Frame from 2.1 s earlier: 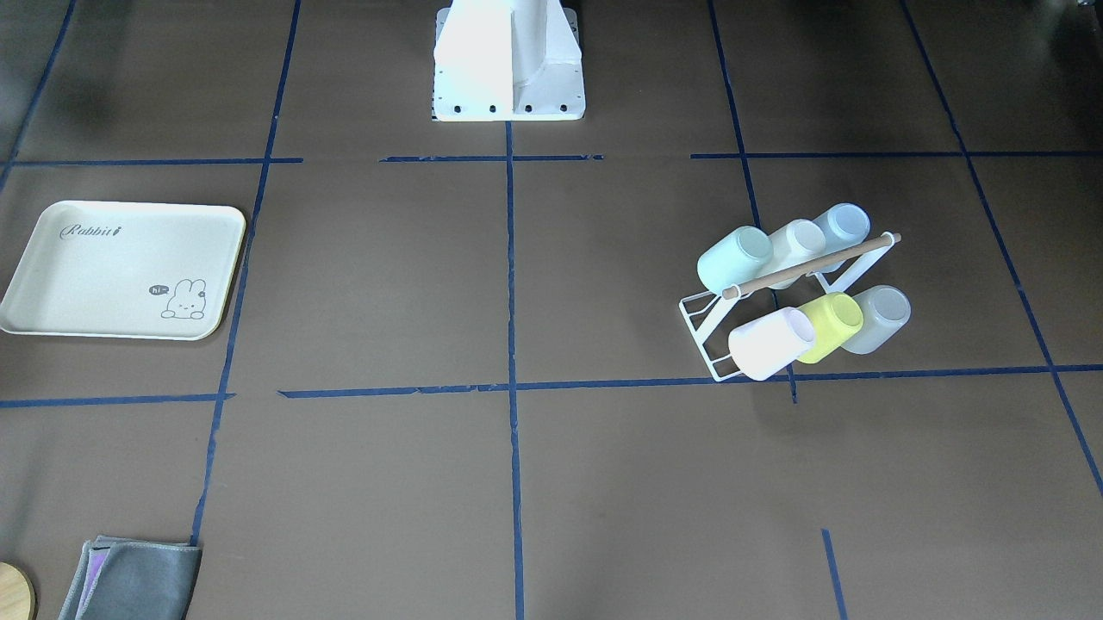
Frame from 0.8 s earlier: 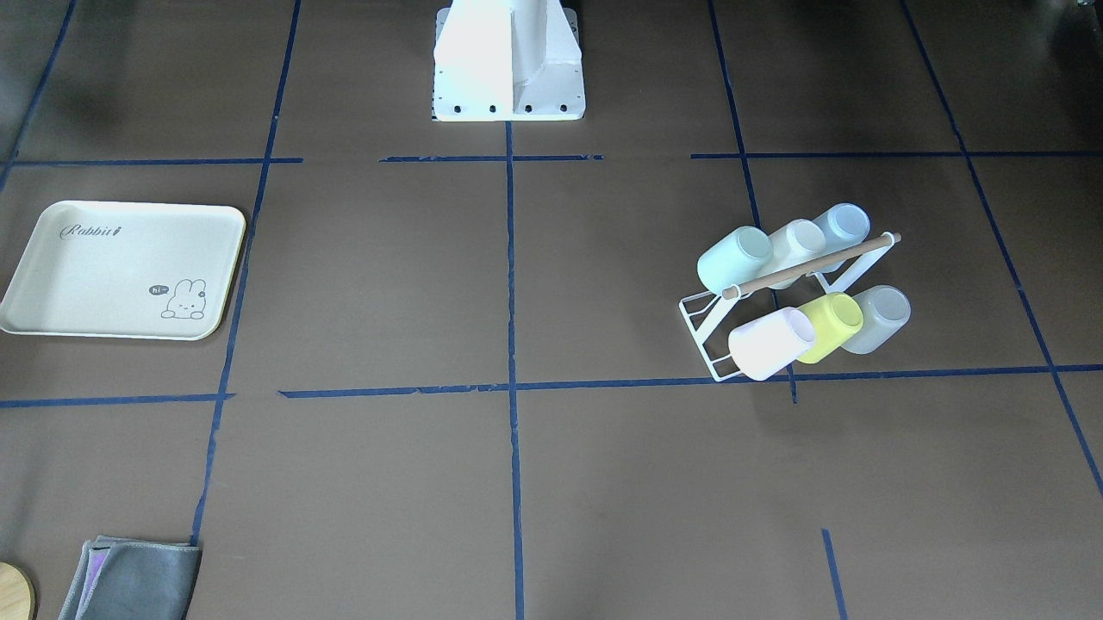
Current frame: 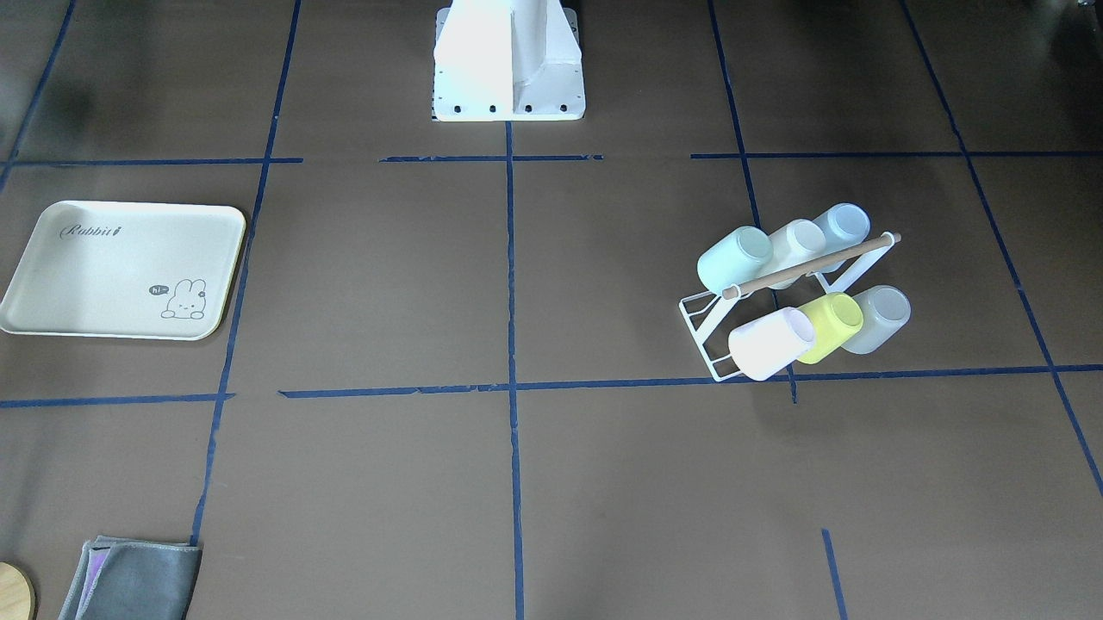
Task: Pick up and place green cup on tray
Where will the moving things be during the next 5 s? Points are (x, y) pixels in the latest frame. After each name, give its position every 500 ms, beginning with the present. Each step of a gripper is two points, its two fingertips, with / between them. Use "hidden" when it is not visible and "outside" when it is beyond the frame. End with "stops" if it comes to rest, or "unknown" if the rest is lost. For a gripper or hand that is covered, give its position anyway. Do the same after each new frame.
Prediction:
white rabbit tray: (124, 269) (124, 269) (124, 269) (124, 269) (124, 269) (124, 269) (125, 269) (130, 268) (143, 265) (156, 262) (284, 261)
robot's right gripper: outside outside (9, 248)/outside (48, 256)/outside (48, 258)/outside (48, 259)/(10, 257) (52, 259)/(16, 257) (40, 259)/(32, 259) (42, 259)/(39, 259) (51, 250)/(48, 250) (129, 263)/(126, 263)

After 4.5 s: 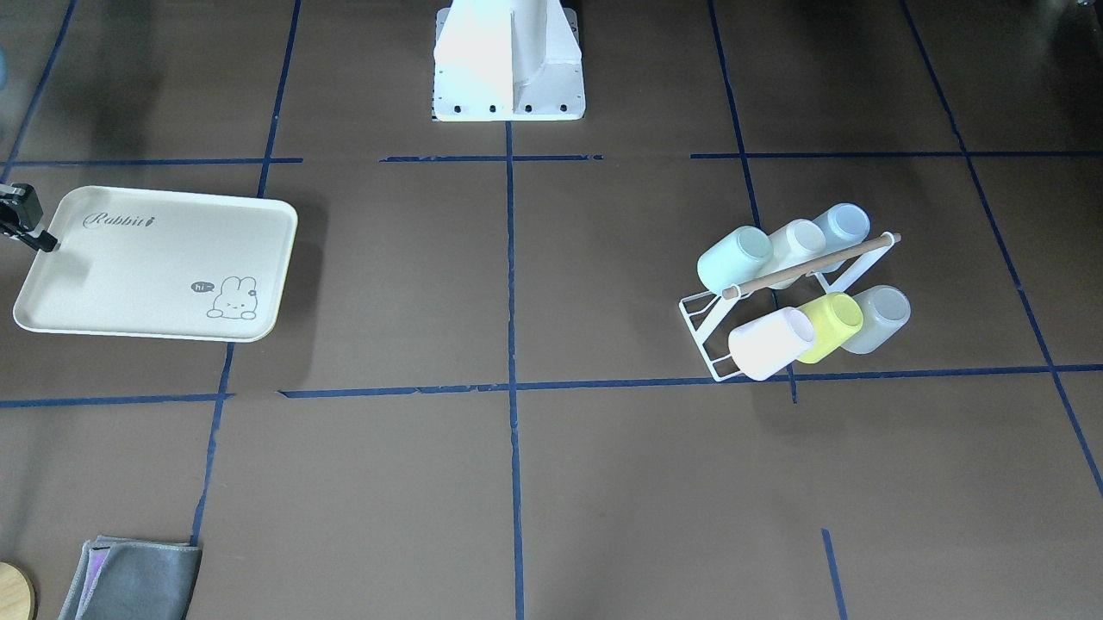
white rabbit tray: (157, 262) (288, 261) (419, 260) (499, 258) (519, 255) stops
robot's left gripper: outside outside outside outside outside outside outside outside/(1071, 142) (1054, 158)/(964, 133) (951, 147)/(889, 123) (855, 155)/(846, 130)
robot's right gripper: (52, 250)/(49, 250) (134, 263)/(131, 264) (311, 266)/(308, 267) (409, 248)/(406, 249) (420, 245)/(417, 246) (434, 240)/(397, 247) (402, 237)/(342, 241) (328, 249)/(260, 253) (239, 266)/(164, 273) (141, 270)/(62, 281) (101, 274)/(22, 286)

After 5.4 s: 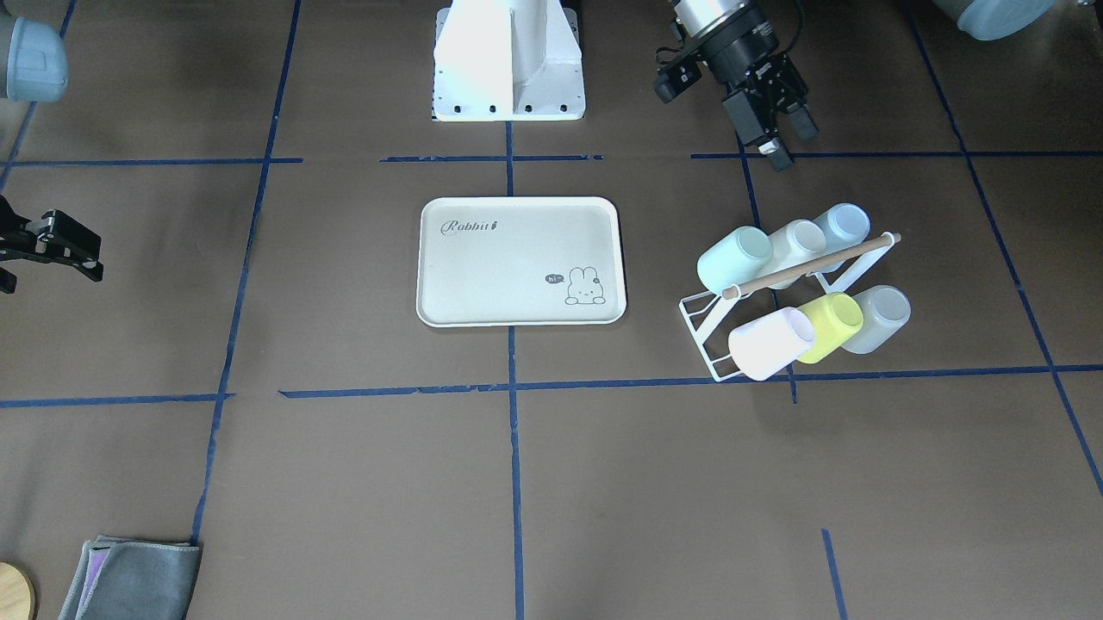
robot's left gripper: (795, 169)/(816, 140) (727, 201)/(765, 171) (703, 224)/(745, 194) (698, 242)/(741, 211) (699, 264)/(740, 234) (707, 277)/(747, 246) (711, 279)/(748, 249) (715, 280)/(751, 252) stops

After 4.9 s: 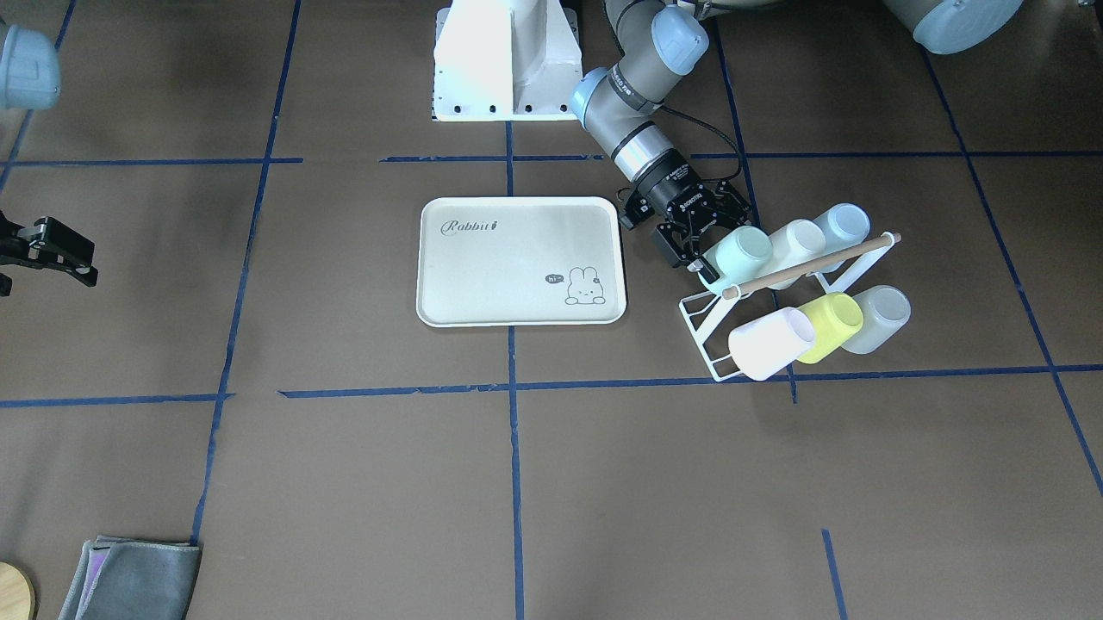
pale green cup: (734, 258) (734, 258) (736, 259) (742, 260) (748, 255) (753, 248) (759, 240) (763, 228) (778, 198) (753, 177) (687, 160)
robot's left gripper: (720, 283)/(757, 252) (719, 284)/(758, 251) (719, 286)/(758, 254) (731, 289)/(761, 263) (738, 289)/(766, 264) (744, 278)/(772, 253) (750, 267)/(778, 242) (753, 254)/(781, 230) (767, 229)/(793, 209) (768, 189)/(776, 177) (692, 177)/(668, 171)

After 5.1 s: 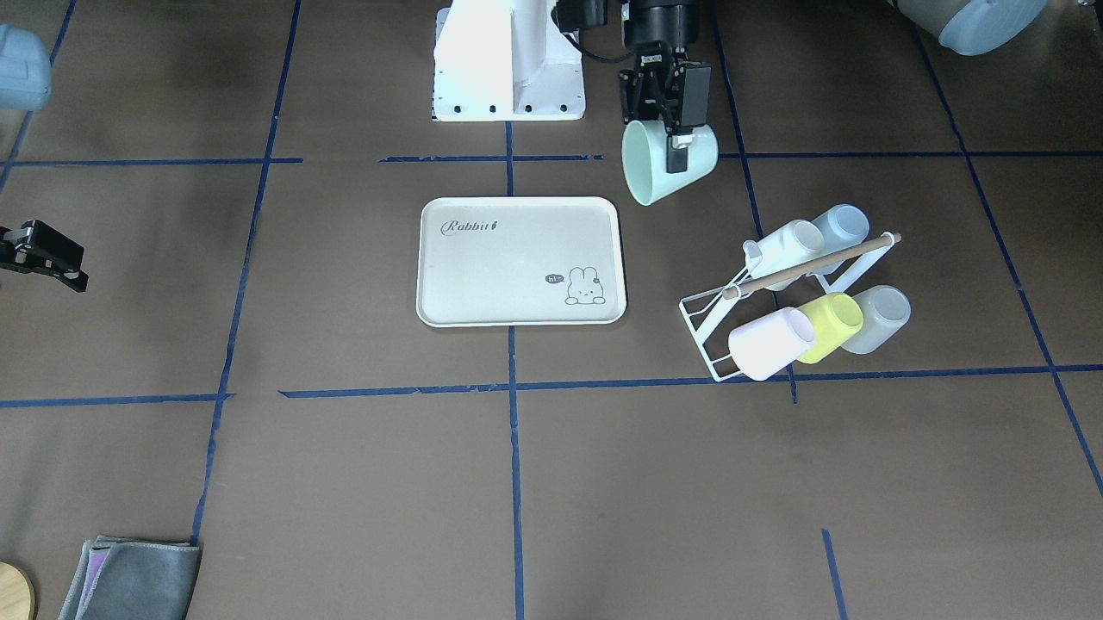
pale green cup: (669, 158) (625, 198) (580, 237) (552, 255) (542, 247) (533, 239) (528, 238) (525, 241) (523, 244) (517, 253) (511, 263)
robot's left gripper: (679, 175)/(651, 170) (597, 201)/(557, 188) (558, 261)/(518, 238) (563, 281)/(527, 257) (537, 254)/(503, 230) (534, 257)/(500, 233) (540, 268)/(506, 245) (538, 273)/(504, 250) (533, 272)/(497, 247) (542, 272)/(493, 239) (530, 265)/(480, 231)
robot's right gripper: (82, 285)/(3, 294) (60, 289)/outside outside outside outside stops

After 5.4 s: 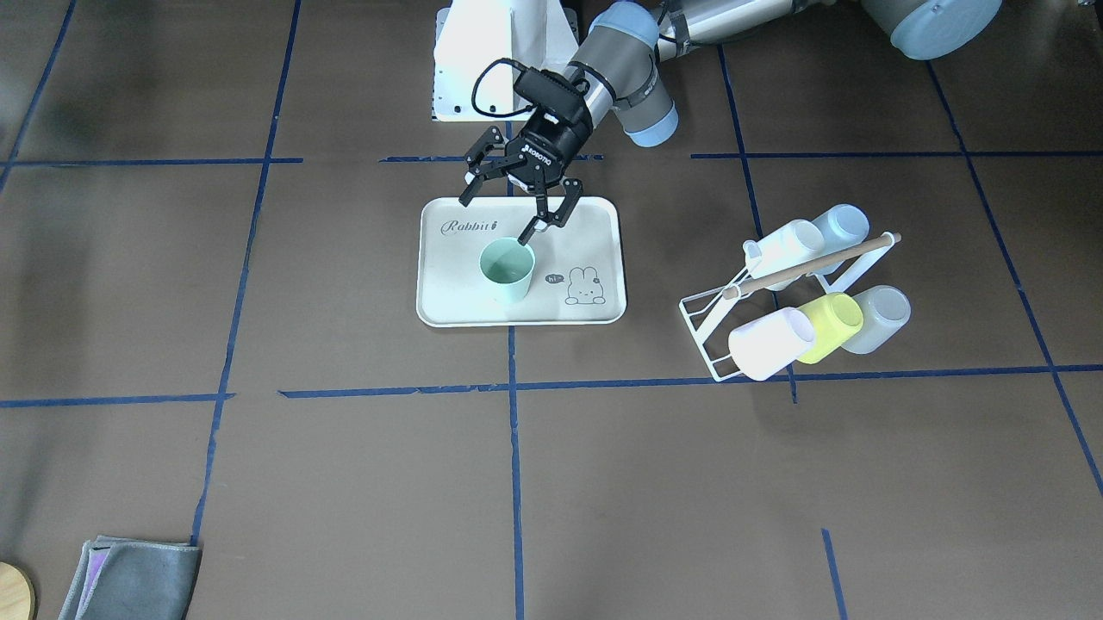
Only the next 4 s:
robot's left gripper: (517, 245)/(463, 209) (538, 242)/(479, 201) (584, 218)/(520, 175) (652, 182)/(579, 141) (778, 198)/(700, 157) (944, 206)/(860, 179) (1079, 208)/(993, 194) outside/(1098, 216) outside

